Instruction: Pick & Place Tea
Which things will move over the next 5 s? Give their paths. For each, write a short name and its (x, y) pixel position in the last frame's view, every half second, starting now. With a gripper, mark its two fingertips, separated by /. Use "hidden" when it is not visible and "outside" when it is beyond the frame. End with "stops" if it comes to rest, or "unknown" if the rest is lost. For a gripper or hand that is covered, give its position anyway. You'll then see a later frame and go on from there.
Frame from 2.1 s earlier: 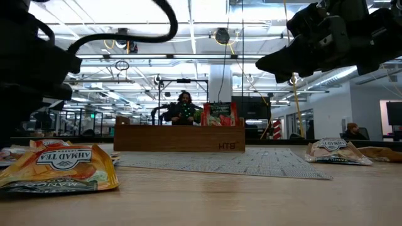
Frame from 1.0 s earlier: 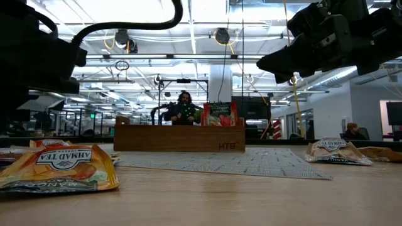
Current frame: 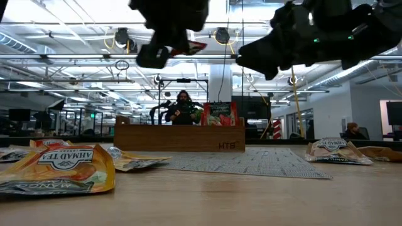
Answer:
red strawberry tea packet: (187, 48) (195, 50) (200, 49) (201, 48) (202, 48) (202, 48) (204, 48) (214, 65) (224, 101) (228, 114) (227, 115)
robot's left gripper: (190, 50)/(190, 50) (204, 55)/(204, 55) (205, 51)/(205, 51) (203, 50)/(203, 50) (204, 49)/(204, 50) (200, 35)/(202, 58) outside outside outside outside outside
robot's right gripper: (234, 53)/(232, 62) (218, 45)/(217, 56) (202, 43)/(201, 54) (203, 43)/(203, 51) (203, 48)/(203, 49) (202, 53)/(202, 53) (205, 45)/(205, 45) (222, 60)/(222, 60) (227, 98)/(227, 98) (233, 111)/(233, 111) (229, 109)/(229, 109)

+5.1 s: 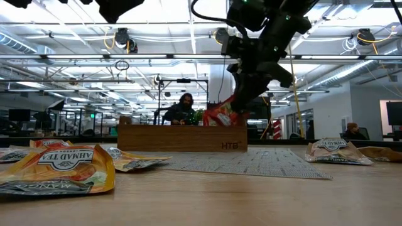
robot's right gripper: (233, 111)/(233, 111) (231, 110)/(230, 110) (222, 104)/(219, 102) (212, 96)/(210, 95) (234, 86)/(232, 86) (234, 101)/(230, 102) (231, 107)/(231, 107) (237, 110)/(237, 110) (240, 110)/(240, 110) (236, 122)/(236, 122) (221, 116)/(219, 115)

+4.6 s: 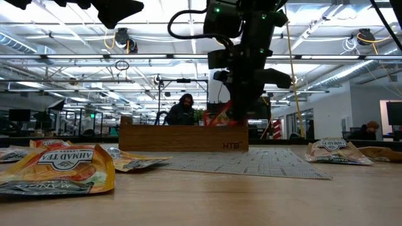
red strawberry tea packet: (229, 119) (220, 116) stops
robot's right gripper: (234, 120)/(234, 120) (221, 115)/(218, 114) (217, 103)/(211, 95) (216, 100)/(216, 100) (212, 113)/(212, 113) (212, 129)/(212, 129) (207, 100)/(207, 100) (251, 65)/(251, 65) (304, 102)/(295, 104) (313, 132)/(314, 126) (343, 147)/(349, 141)

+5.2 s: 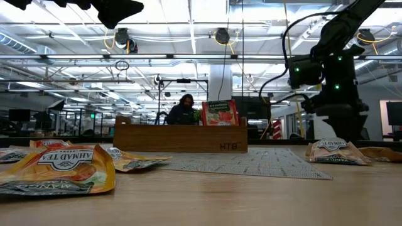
tan cinnamon tea packet: hidden (312, 148) (311, 148) hidden hidden hidden hidden hidden hidden (260, 80) (225, 62)
robot's left gripper: (145, 6)/outside (145, 5)/outside (146, 5)/outside (146, 5)/outside (145, 5)/outside (145, 5)/outside (146, 5)/outside (146, 6)/outside (146, 4)/outside (146, 1)/outside (154, 14)/outside
robot's right gripper: (347, 149)/(353, 146) (303, 140)/(305, 144) (307, 144)/(300, 140) (317, 157)/(312, 154) (322, 156)/(322, 156) (315, 132)/(313, 131) (343, 153)/(336, 149) (346, 158)/(344, 158) (312, 129)/(312, 129) (246, 86)/(245, 86) (216, 70)/(216, 70)

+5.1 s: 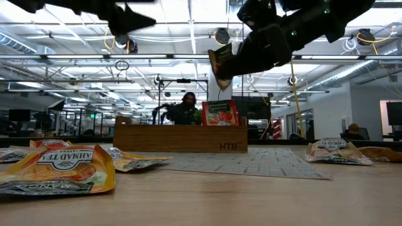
tan cinnamon tea packet: (222, 66) (218, 61) (218, 59) (218, 59) (218, 59) (205, 70) (190, 84) (184, 106) (185, 118) (185, 119) (185, 122)
robot's left gripper: (160, 25)/(162, 2) (193, 41)/(201, 25) (213, 52)/(219, 43) (214, 53)/(220, 47) (217, 49)/(218, 49) (207, 45)/(207, 45) (181, 79)/(181, 79) (183, 98)/(183, 98) (182, 113)/(182, 113) (183, 111)/(183, 111) (182, 114)/(182, 114)
robot's right gripper: (215, 75)/(214, 75) (210, 69)/(210, 69) (209, 67)/(209, 67) (209, 66)/(209, 67) (209, 67)/(209, 67) (213, 71)/(213, 72) (236, 66)/(233, 68) (248, 61)/(245, 66) stops

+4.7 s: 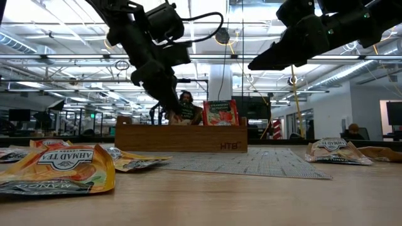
brown tea packet: (381, 154) (381, 154) (381, 154) (381, 154) (381, 154) (381, 154) (381, 154) (383, 154) (383, 154) (373, 152) (301, 104)
robot's left gripper: (183, 113)/(183, 113) (181, 115)/(181, 115) (183, 114)/(183, 114) (183, 113)/(183, 113) (184, 111)/(185, 111) (177, 80)/(180, 78) (178, 61)/(180, 51) (182, 57)/(184, 47) (182, 57)/(184, 47) (182, 57)/(184, 47) (189, 61)/(193, 49)
robot's right gripper: (250, 64)/(247, 68) (250, 63)/(246, 68) (249, 63)/(246, 68) (249, 63)/(247, 68) (249, 61)/(246, 66) (285, 98)/(276, 105) (390, 126)/(364, 128) outside/(378, 163) outside (379, 162)/(379, 162) (295, 102)/(295, 102)

